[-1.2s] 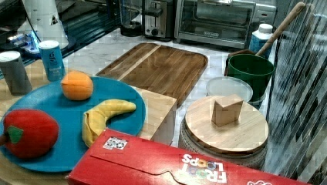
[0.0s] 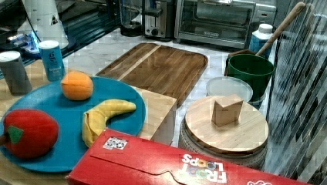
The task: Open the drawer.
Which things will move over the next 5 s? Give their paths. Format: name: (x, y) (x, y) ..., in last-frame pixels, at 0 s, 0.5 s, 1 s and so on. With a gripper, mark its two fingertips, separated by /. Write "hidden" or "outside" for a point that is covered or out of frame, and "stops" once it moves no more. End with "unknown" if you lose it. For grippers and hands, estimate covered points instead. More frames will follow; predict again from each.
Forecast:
robot gripper: outside outside (123, 45)/(141, 38) (127, 49)/(146, 41) (128, 60)/(146, 53) (118, 78)/(135, 71) (112, 86)/(129, 79) (107, 91)/(125, 85) (111, 91)/(129, 84) (117, 89)/(136, 82) (126, 84)/(144, 77)

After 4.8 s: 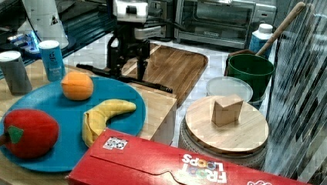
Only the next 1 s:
wooden drawer: (108, 109) (118, 95) (128, 82)
robot gripper: (121, 88)/(139, 81) (134, 76)/(150, 70) (147, 65)/(160, 60)

